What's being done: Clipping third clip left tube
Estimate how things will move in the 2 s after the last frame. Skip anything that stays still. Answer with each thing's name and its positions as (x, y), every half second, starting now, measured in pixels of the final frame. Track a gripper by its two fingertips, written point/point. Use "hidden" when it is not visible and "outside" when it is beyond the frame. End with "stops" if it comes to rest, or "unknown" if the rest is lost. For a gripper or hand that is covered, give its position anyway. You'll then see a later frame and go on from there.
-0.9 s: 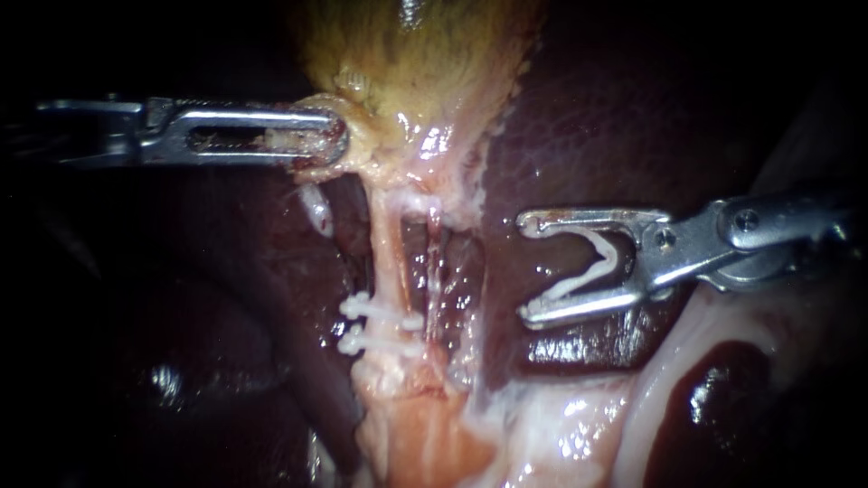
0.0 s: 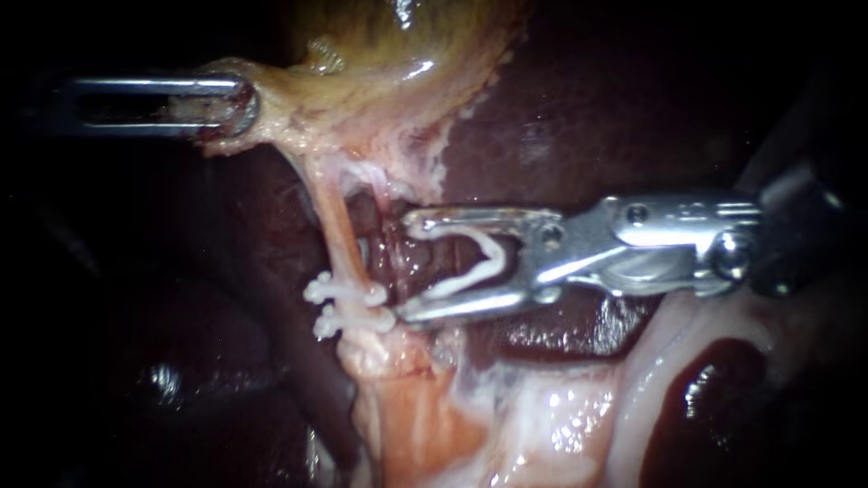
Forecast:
white surgical clip: (461, 263) (402, 254) (351, 244) (331, 229) (332, 228)
right gripper: (404, 221)/(396, 314) (350, 216)/(343, 300) (301, 210)/(294, 286) (275, 195)/(263, 270) (273, 216)/(272, 250)

